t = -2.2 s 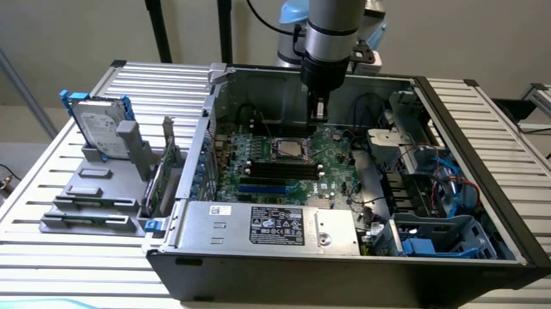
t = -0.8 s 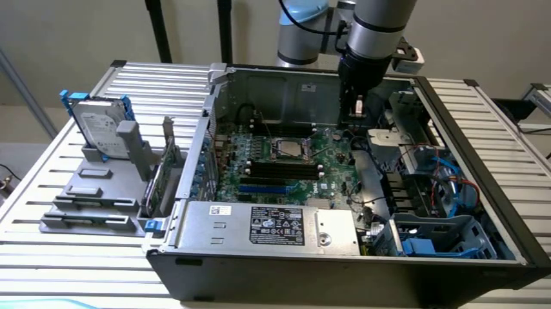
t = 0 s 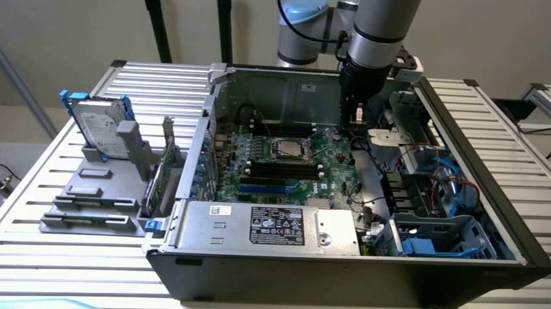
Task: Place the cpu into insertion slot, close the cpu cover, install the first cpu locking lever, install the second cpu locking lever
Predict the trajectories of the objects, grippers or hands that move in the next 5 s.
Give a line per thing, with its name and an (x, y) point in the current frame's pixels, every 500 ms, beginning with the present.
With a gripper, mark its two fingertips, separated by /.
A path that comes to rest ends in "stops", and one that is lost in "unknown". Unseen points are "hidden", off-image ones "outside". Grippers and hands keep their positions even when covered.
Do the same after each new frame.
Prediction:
metal CPU socket cover: (321, 147) (321, 147) (321, 147) (321, 147) (321, 147) (321, 146) (320, 145) (317, 143) (313, 141) (307, 139) (297, 144)
gripper: (343, 134)/(343, 134) (342, 138)/(341, 138) (340, 141)/(340, 141) (339, 144)/(339, 144) (338, 144)/(338, 144) (335, 142)/(335, 142) (335, 140)/(335, 140) (331, 139)/(331, 138) (325, 137)/(325, 137) (319, 136)/(319, 136) (311, 135)/(311, 134)

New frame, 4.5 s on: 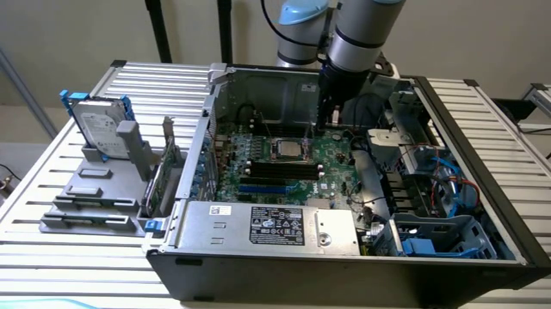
metal CPU socket cover: (307, 139) (297, 144) (292, 147) stops
gripper: (319, 136)/(319, 136) (311, 135)/(311, 134) (304, 134)/(304, 134) (297, 134)/(297, 133) (290, 135)/(290, 135) (283, 138)/(283, 138) (276, 141)/(276, 141) (273, 144)/(273, 144) (273, 147)/(273, 147) (272, 150)/(272, 150) (272, 152)/(272, 152)

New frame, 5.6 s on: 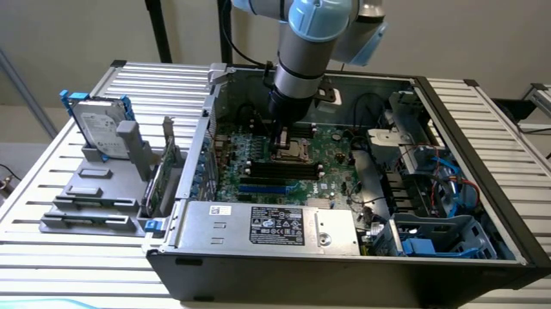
gripper: (272, 152)/(272, 152) (272, 152)/(272, 151) (271, 149)/(271, 149) (263, 148)/(263, 148) (259, 147)/(259, 147) (259, 147)/(259, 147) (259, 147)/(259, 147) (259, 147)/(259, 147) (255, 146)/(255, 146) (254, 142)/(254, 142) (253, 138)/(253, 138)

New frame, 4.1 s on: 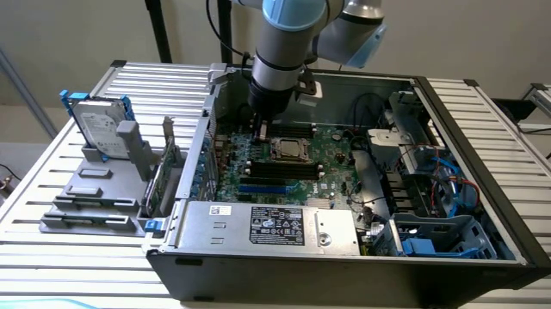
gripper: (255, 146)/(255, 145) (254, 141)/(254, 141) (253, 137)/(253, 137) (253, 134)/(253, 133) (254, 130)/(254, 130) (254, 127)/(254, 127) (252, 125)/(252, 125) (249, 123)/(249, 123) (249, 119)/(249, 119) stops

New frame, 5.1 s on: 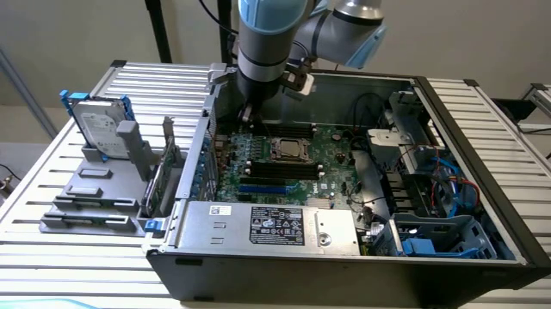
thin metal locking lever: (265, 125) (266, 125) (267, 125) (268, 124) (271, 124) (276, 125) (281, 126) stops
gripper: (252, 118)/(252, 118) (254, 118)/(254, 118) (256, 117)/(256, 117) (258, 117)/(258, 117) (261, 118)/(261, 118) (266, 118)/(266, 118) (271, 119)/(272, 119) (272, 121)/(272, 120) (274, 123)/(274, 123) (275, 126)/(275, 126) (275, 129)/(275, 129)

